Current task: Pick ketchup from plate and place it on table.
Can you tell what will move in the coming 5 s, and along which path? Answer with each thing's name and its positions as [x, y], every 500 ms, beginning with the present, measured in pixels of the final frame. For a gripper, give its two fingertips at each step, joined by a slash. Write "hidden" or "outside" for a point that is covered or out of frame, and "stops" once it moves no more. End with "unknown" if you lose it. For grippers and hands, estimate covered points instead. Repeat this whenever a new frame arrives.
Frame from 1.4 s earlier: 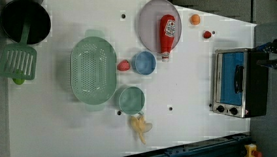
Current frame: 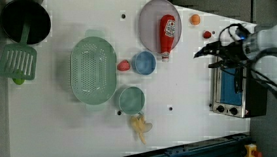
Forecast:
red ketchup bottle: [167, 36] [167, 36] [167, 34] [167, 31] [166, 27] [176, 33] [193, 46] [210, 59] [206, 72] [184, 80] [184, 85]
black robot gripper: [194, 57]/[208, 66] [181, 50]/[195, 56] [171, 44]/[185, 47] [165, 38]/[178, 41] [160, 33]/[172, 34] [170, 37]/[181, 39] [185, 48]/[197, 52] [201, 60]/[213, 67] [197, 73]/[210, 81] [182, 78]/[193, 88] [188, 76]/[198, 87]

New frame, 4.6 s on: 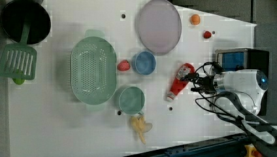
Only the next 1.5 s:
red ketchup bottle: [181, 81] [184, 86] stops
black robot gripper: [180, 79]/[191, 89] [190, 75]/[200, 86] [231, 55]/[242, 71] [267, 55]/[272, 74]

